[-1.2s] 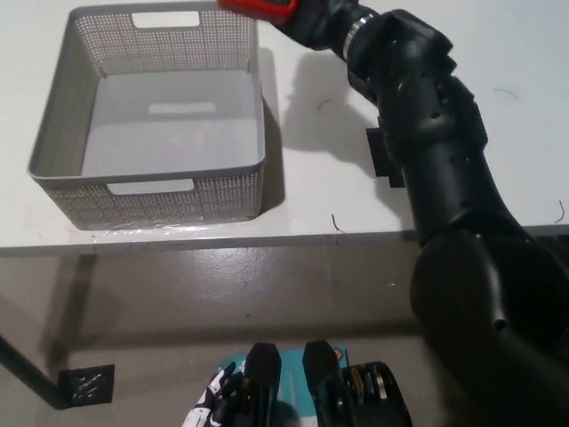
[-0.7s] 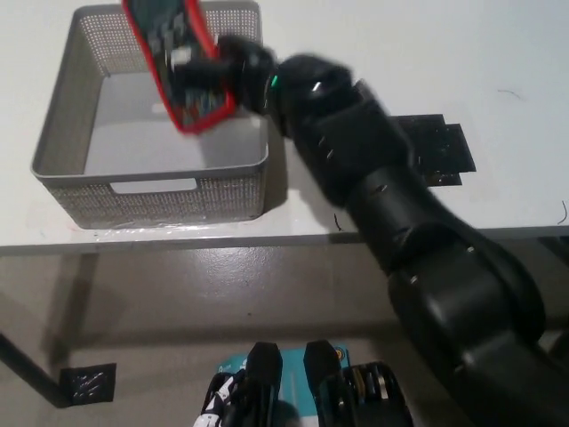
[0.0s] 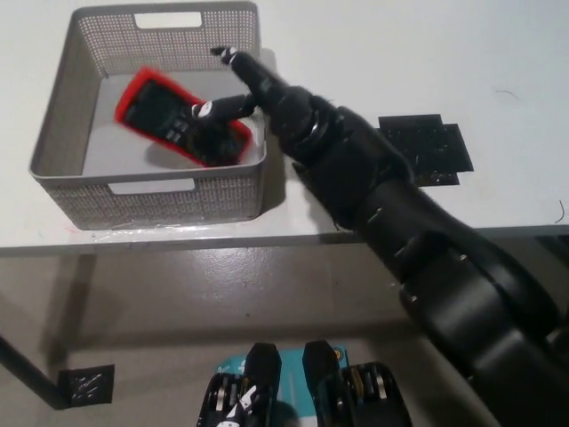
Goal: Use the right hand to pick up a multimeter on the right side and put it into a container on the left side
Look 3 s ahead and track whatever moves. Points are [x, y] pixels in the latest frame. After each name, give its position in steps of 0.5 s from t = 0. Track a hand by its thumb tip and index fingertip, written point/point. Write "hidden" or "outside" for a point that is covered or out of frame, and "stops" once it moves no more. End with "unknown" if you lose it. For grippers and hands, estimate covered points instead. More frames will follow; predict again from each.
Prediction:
red multimeter: [183, 120] [143, 133] stops
right hand: [182, 113]/[212, 51] [161, 43]/[206, 0] [260, 31]/[324, 0] [331, 212]/[390, 137] [346, 369]/[391, 285] [350, 425]/[380, 352] [349, 425]/[373, 352]
left hand: [265, 425]/[256, 384] [284, 425]/[280, 388] [284, 425]/[279, 388] [282, 425]/[276, 389] [270, 425]/[263, 367] [256, 425]/[249, 344] [249, 425]/[242, 328]

